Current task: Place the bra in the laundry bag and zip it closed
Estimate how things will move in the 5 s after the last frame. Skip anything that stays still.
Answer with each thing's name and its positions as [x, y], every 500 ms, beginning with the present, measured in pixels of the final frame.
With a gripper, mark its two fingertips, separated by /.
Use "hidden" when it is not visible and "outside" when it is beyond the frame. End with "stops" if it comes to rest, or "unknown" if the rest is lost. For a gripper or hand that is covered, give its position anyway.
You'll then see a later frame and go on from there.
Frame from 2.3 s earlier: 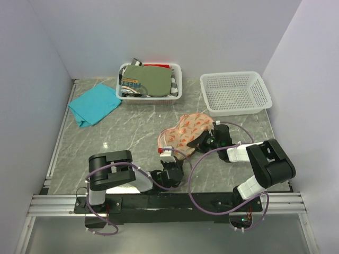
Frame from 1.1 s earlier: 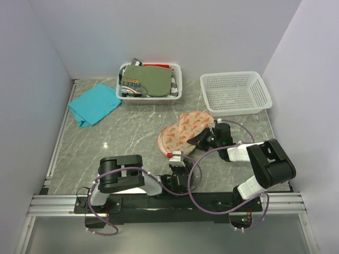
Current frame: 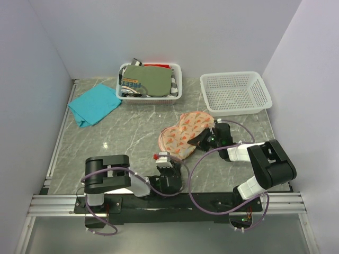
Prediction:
peach floral laundry bag: [186, 135] [186, 137] [186, 138] [186, 138] [186, 138] [186, 138] [186, 137] [185, 136] [185, 134] [187, 129] [188, 127]
robot's left gripper: [176, 165]/[180, 164] [162, 169]/[174, 169] [150, 169]/[162, 168] [142, 155]/[156, 152] [153, 137]/[166, 137] [152, 138]/[163, 137] [157, 141]/[167, 141] [165, 136]/[166, 136] [164, 134]/[164, 134] [164, 132]/[164, 132] [165, 130]/[165, 130]
robot's right gripper: [189, 142]/[189, 142] [186, 144]/[193, 151] [194, 147]/[201, 151] [185, 134]/[190, 137] [180, 132]/[184, 135] [179, 131]/[183, 133] [179, 132]/[183, 134] [178, 132]/[182, 134] [185, 132]/[194, 134] [191, 144]/[198, 148] [190, 135]/[196, 139]

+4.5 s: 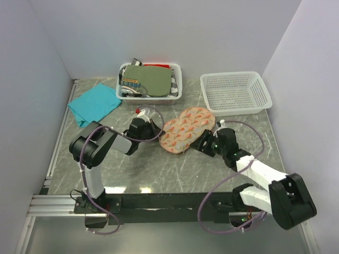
robot's left gripper: [164, 132]/[164, 132] [165, 130]/[165, 130] [166, 130]/[166, 130] [166, 130]/[166, 130] [166, 130]/[166, 130] [163, 130]/[165, 130] [154, 130]/[167, 131] [164, 160]/[179, 164] [175, 157]/[188, 161] [180, 153]/[187, 155] [183, 153]/[185, 153]
robot's right gripper: [191, 145]/[198, 148] [190, 135]/[196, 140] [188, 129]/[193, 134] [190, 127]/[195, 133] [188, 125]/[192, 129] [189, 126]/[189, 126] [186, 127]/[187, 128] [186, 128]/[187, 129] [187, 130]/[187, 130] [186, 132]/[186, 133] [186, 133]/[186, 133]

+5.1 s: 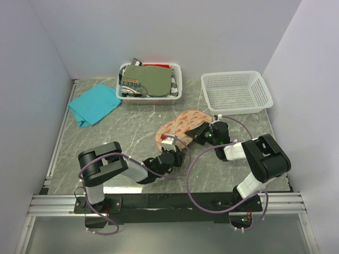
peach floral laundry bag: [183, 131] [183, 131] [185, 131] [186, 132] [186, 133] stops
robot's left gripper: [183, 153]/[184, 153] [182, 152]/[182, 152] [177, 153]/[177, 153] [169, 158]/[169, 158] [181, 164]/[181, 164] [186, 165]/[186, 165] [194, 169]/[194, 169] [190, 170]/[190, 170] [180, 167]/[180, 167] [169, 161]/[169, 161] [173, 164]/[176, 165]
robot's right gripper: [186, 133]/[186, 133] [186, 134]/[187, 134] [188, 134]/[188, 135] [188, 135]/[189, 136] [187, 138]/[195, 145] [192, 147]/[200, 156] [191, 148]/[195, 155] [192, 150]/[194, 152] [193, 148]/[194, 150] [195, 146]/[196, 147] [189, 142]/[199, 148]

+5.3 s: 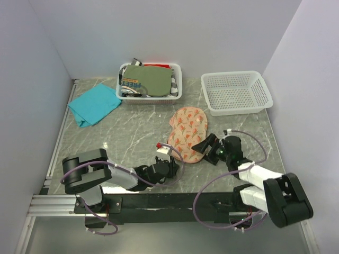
robot's left gripper: [175, 164]/[179, 166] [179, 168]/[186, 171] [182, 163]/[187, 165] [180, 161]/[186, 164] [183, 162]/[185, 163] [182, 161]/[187, 163] [184, 161]/[186, 161] [184, 161]/[184, 161] [185, 162]/[185, 162] [185, 165]/[185, 165] [184, 166]/[184, 166]
robot's right gripper: [193, 148]/[201, 156] [193, 147]/[200, 156] [193, 147]/[200, 156] [193, 147]/[200, 157] [192, 147]/[199, 156] [192, 148]/[199, 157] [192, 148]/[199, 156] [193, 148]/[199, 156] [189, 153]/[194, 161] [192, 156]/[194, 158] [197, 155]/[197, 155]

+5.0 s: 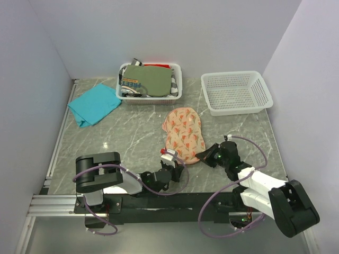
robot's left gripper: [184, 166]/[184, 166] [183, 166]/[183, 166] [180, 164]/[180, 164] [169, 163]/[172, 164] [183, 160]/[194, 164] [187, 158]/[190, 160] [182, 159]/[184, 159] [173, 158]/[179, 159] [182, 165]/[189, 168] [184, 162]/[190, 164] [186, 160]/[186, 160]

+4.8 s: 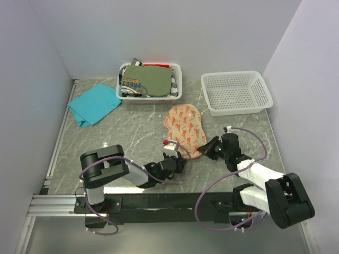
robot's left gripper: [184, 159]/[186, 160] [186, 160]/[186, 160] [182, 160]/[182, 160] [181, 161]/[181, 161] [176, 159]/[176, 159] [175, 161]/[177, 162] [186, 158]/[192, 160] [185, 156]/[187, 157] [185, 156]/[185, 156] [187, 159]/[187, 159] [191, 165]/[191, 165]
robot's right gripper: [198, 149]/[198, 149] [198, 149]/[198, 149] [198, 149]/[198, 149] [198, 149]/[198, 149] [198, 149]/[198, 149] [194, 145]/[201, 150] [193, 145]/[200, 150] [193, 145]/[200, 151] [192, 146]/[200, 151] [190, 151]/[196, 158] [194, 152]/[195, 154]

